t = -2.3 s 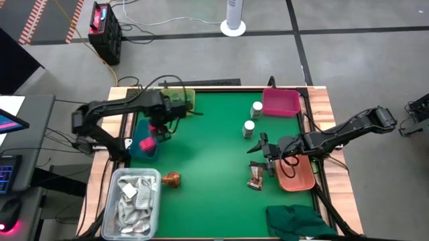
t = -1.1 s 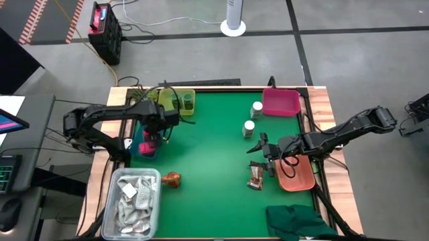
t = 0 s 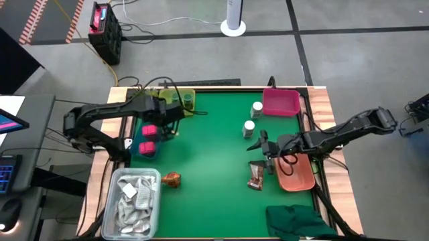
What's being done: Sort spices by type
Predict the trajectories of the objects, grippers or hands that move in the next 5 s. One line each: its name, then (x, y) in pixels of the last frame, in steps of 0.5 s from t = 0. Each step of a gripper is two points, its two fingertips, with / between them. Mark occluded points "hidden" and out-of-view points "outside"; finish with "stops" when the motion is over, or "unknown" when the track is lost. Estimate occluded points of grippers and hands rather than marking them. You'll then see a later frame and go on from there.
robot's left gripper: (165, 117)/(168, 130) (188, 129)/(190, 142) (197, 145)/(197, 158) (200, 139)/(204, 153) (200, 141)/(203, 155) (199, 138)/(201, 151) (205, 139)/(208, 153) (211, 124)/(214, 137) (193, 108)/(198, 122) (196, 116)/(200, 130) (194, 110)/(198, 125)
robot's right gripper: (248, 162)/(247, 149) (242, 155)/(242, 143) (232, 164)/(232, 152) (251, 157)/(257, 146) (250, 155)/(254, 144) (242, 132)/(245, 120) (246, 126)/(249, 115) (244, 128)/(245, 117) (246, 131)/(248, 120) stops

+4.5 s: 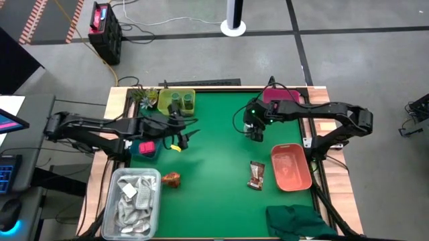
white-capped spice bottle: (248, 129) (247, 123) (253, 107) (264, 88) hidden hidden hidden hidden hidden hidden hidden
robot's left gripper: (196, 116)/(200, 130) (194, 110)/(198, 125) (192, 111)/(196, 125) (192, 111)/(196, 125) (192, 111)/(196, 125) (190, 109)/(196, 123) (190, 109)/(195, 123) (190, 110)/(195, 124) (190, 113)/(195, 126) stops
robot's right gripper: (248, 131)/(249, 121) (248, 128)/(249, 120) (246, 100)/(251, 91) (272, 85)/(279, 79) (270, 96)/(277, 91) (270, 101)/(277, 94) (266, 98)/(272, 90) (256, 106)/(260, 97) (253, 110)/(261, 97) (252, 113)/(259, 102) (253, 112)/(257, 105)

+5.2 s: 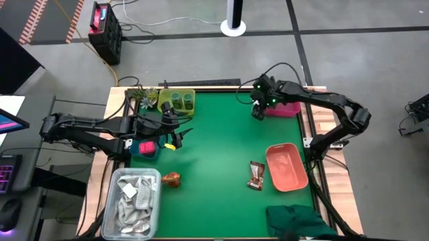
white-capped spice bottle: (257, 107) (274, 88) (276, 100) (274, 101) (273, 101) (271, 106) stops
robot's right gripper: (254, 109)/(258, 102) (271, 88)/(278, 82) (284, 92)/(292, 88) (278, 97)/(285, 93) (278, 97)/(286, 94) (282, 102)/(288, 97) (280, 99)/(287, 94) (274, 101)/(282, 95) (277, 98)/(287, 89) (268, 112)/(272, 100) (267, 112)/(270, 101)

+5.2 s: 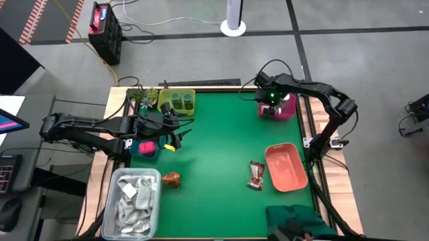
white-capped spice bottle: (271, 110) (271, 111) (270, 104) (269, 98) (243, 94) (234, 118) (227, 126) stops
robot's left gripper: (188, 115)/(192, 129) (188, 116)/(191, 130) (188, 116)/(191, 130) (188, 116)/(191, 130) (207, 125)/(210, 138) (212, 118)/(215, 131) (215, 119)/(218, 131) (222, 116)/(225, 131) (223, 121)/(224, 129) (222, 121)/(223, 130) (219, 116)/(221, 125)
robot's right gripper: (267, 114)/(270, 103) (267, 118)/(269, 108) (267, 114)/(269, 107) (265, 103)/(268, 95) (239, 101)/(242, 94) (231, 124)/(233, 116) (224, 132)/(224, 122) (223, 132)/(224, 123) (223, 134)/(223, 125) (226, 132)/(226, 120) (238, 129)/(239, 118)

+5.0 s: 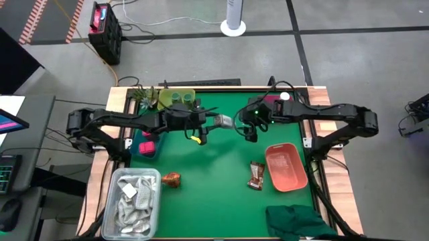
white-capped spice bottle: (226, 123) (227, 120) (228, 119) (229, 120) (235, 120) (239, 121) (236, 126) stops
robot's left gripper: (220, 116)/(221, 125) (222, 113)/(223, 123) (222, 113)/(223, 122) (221, 114)/(223, 124) (219, 115)/(221, 129) (226, 123)/(225, 134) (234, 126)/(231, 132) (233, 124)/(229, 129) (231, 123)/(228, 129) (231, 126)/(231, 134) (237, 125)/(237, 135)
robot's right gripper: (238, 129)/(239, 118) (232, 129)/(233, 117) (231, 129)/(232, 116) (232, 128)/(233, 119) (245, 130)/(246, 120) (243, 133)/(247, 126) (238, 138)/(242, 132) (238, 141)/(241, 135) (236, 140)/(239, 130) (240, 133)/(242, 119) (240, 131)/(242, 117)

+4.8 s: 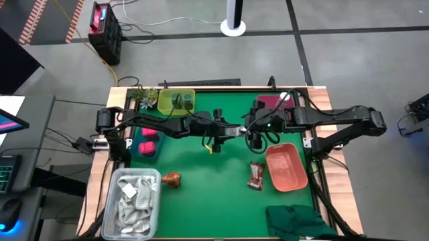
white-capped spice bottle: (235, 131) (237, 125) (237, 124) (237, 124) (237, 123) (249, 116) (263, 107) (266, 104) stops
robot's left gripper: (236, 127)/(235, 136) (235, 122)/(236, 131) (235, 121)/(236, 130) (236, 122)/(237, 131) (235, 118)/(236, 131) (224, 115)/(227, 129) (221, 128)/(222, 141) (214, 135)/(215, 145) (199, 125)/(201, 136) (194, 137)/(195, 150) (194, 132)/(196, 145)
robot's right gripper: (240, 131)/(242, 117) (240, 131)/(242, 117) (237, 132)/(239, 117) (237, 132)/(238, 119) (235, 130)/(236, 120) (254, 107)/(259, 99) (267, 103)/(273, 98) (264, 112)/(270, 106) (267, 104)/(273, 97) (259, 96)/(265, 87) (266, 105)/(271, 98)

